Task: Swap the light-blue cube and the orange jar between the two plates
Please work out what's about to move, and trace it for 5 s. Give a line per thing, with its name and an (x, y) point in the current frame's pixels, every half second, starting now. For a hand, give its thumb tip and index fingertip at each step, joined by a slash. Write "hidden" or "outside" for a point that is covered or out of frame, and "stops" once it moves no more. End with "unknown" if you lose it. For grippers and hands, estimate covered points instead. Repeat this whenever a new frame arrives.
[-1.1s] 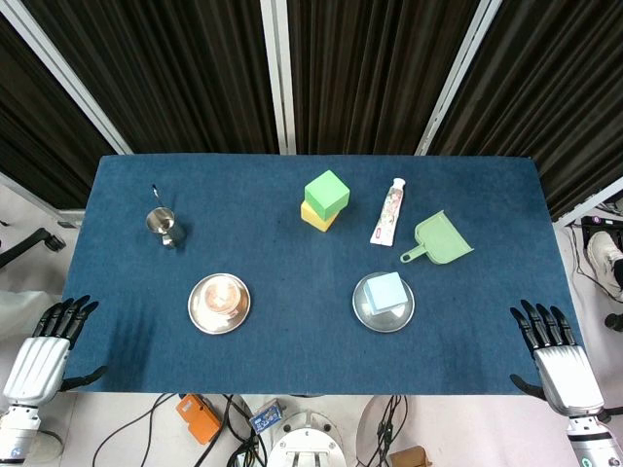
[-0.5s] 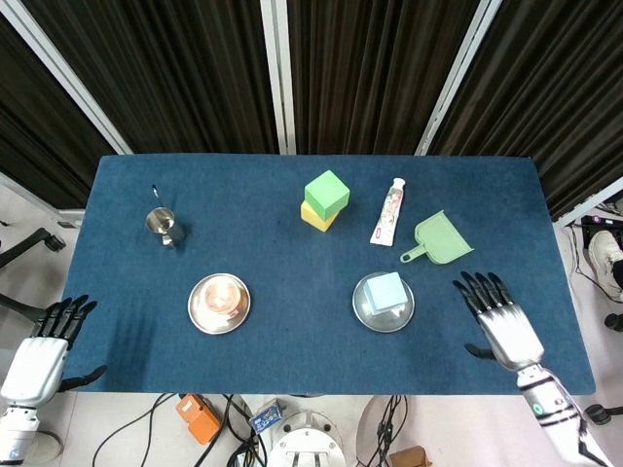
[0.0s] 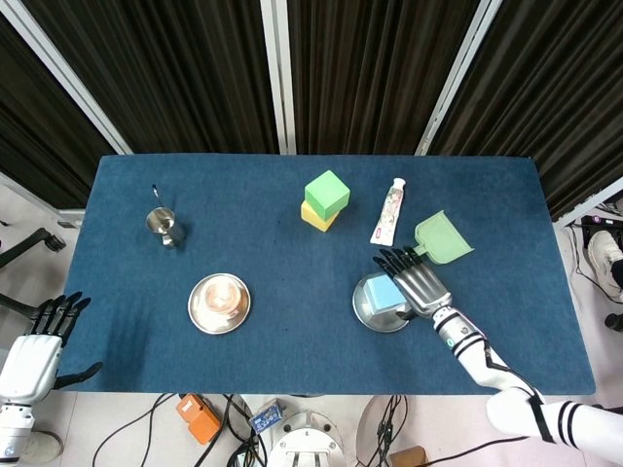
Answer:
light-blue cube: (386, 294) (368, 285) (314, 274) (299, 274) stops
orange jar: (222, 298) (222, 298) (222, 298) (222, 298) (222, 298) (222, 298) (230, 299) (272, 315) (322, 331) (335, 332) (335, 332)
left robot hand: (102, 364)/(91, 299) (101, 364)/(88, 298) (102, 363)/(90, 298) (111, 364)/(101, 299) (152, 353)/(148, 287) (207, 335)/(211, 271) (236, 327)/(240, 272) (275, 339)/(284, 291) (321, 363)/(338, 306) (332, 336)/(343, 273) (324, 307)/(327, 245)
right robot hand: (397, 313)/(374, 259) (374, 302)/(361, 260) (322, 293)/(305, 251) (331, 305)/(305, 251) (424, 332)/(413, 269) (499, 370)/(506, 303) stops

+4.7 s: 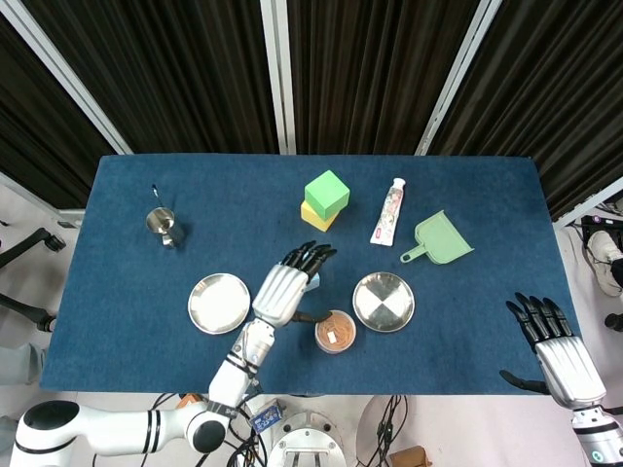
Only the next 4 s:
light-blue cube: (299, 274) (299, 274) (297, 270) (226, 288) (223, 296) (221, 302) stops
orange jar: (335, 332) (335, 332) (335, 332) (335, 332) (335, 332) (335, 332) (336, 331) (373, 303) (385, 299)
left robot hand: (332, 314)/(337, 251) (318, 302)/(321, 241) (309, 286)/(305, 246) (237, 305)/(234, 264) (210, 315)/(207, 261) (179, 325)/(173, 261) (142, 333)/(125, 269) (137, 333)/(122, 269) (139, 337)/(126, 274)
right robot hand: (500, 373)/(506, 303) (503, 372)/(509, 302) (502, 376)/(508, 305) (497, 377)/(502, 306) (448, 372)/(437, 305) (393, 366)/(370, 304) (333, 355)/(311, 306) (365, 322)/(353, 280) (389, 325)/(366, 271)

